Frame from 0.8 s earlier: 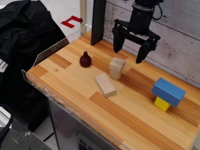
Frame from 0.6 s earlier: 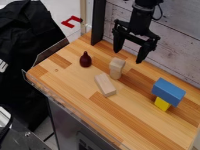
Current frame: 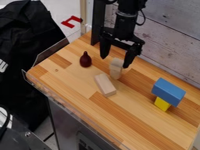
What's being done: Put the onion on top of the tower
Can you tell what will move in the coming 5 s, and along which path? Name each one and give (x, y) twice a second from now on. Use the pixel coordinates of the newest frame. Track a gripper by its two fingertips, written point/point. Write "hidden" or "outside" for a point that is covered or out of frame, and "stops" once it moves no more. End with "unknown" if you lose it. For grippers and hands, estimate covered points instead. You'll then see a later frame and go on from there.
dark red onion-shaped block: (85, 60) (85, 60) (85, 60) (85, 60) (85, 60) (85, 60) (85, 60) (92, 55) (103, 48) (113, 40) (120, 39)
black robot gripper: (103, 58)/(125, 68) (88, 56)/(111, 64) (79, 53)/(102, 60) (75, 52)/(97, 58) (73, 54)/(96, 59) (72, 58)/(94, 62) (71, 61)/(92, 64) (78, 57)/(98, 60) (90, 50)/(108, 53) (102, 42)/(118, 46) (109, 41)/(125, 45)

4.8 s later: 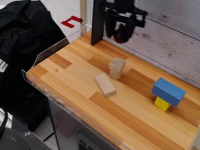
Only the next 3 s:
dark red onion-shaped block: (120, 35) (120, 44) (120, 52) (120, 59) (118, 58) stops
black robot gripper: (109, 37)/(125, 42) (110, 46)/(125, 50) (110, 54)/(125, 58) (110, 61)/(125, 65) (108, 60)/(123, 64) (105, 61)/(123, 65) (103, 59)/(125, 64)

